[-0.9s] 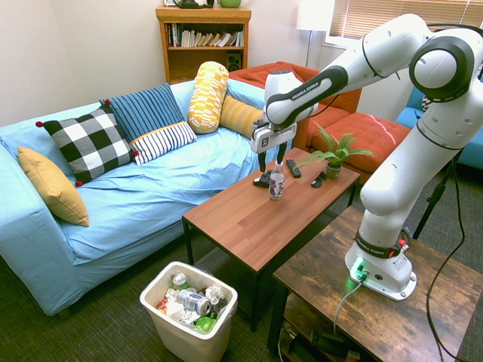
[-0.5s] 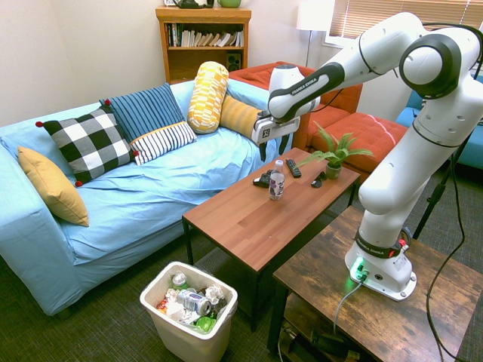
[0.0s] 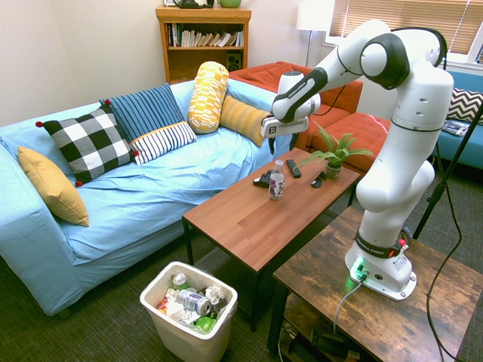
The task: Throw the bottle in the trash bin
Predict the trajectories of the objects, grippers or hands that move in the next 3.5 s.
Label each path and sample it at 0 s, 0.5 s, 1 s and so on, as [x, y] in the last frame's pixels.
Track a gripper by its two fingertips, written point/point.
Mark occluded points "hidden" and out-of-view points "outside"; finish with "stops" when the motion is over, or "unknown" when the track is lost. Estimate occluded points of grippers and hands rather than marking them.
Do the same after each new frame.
clear plastic bottle: [277, 182] [277, 182] [277, 182] [277, 182] [277, 181] [251, 205] [222, 232] [194, 257]
robot gripper: [272, 154]/[291, 150] [270, 167]/[288, 164] [269, 171]/[288, 168] [272, 171]/[286, 169] [274, 170]/[283, 169] [248, 195]/[256, 192] [217, 225]/[226, 219] [189, 253]/[197, 244]

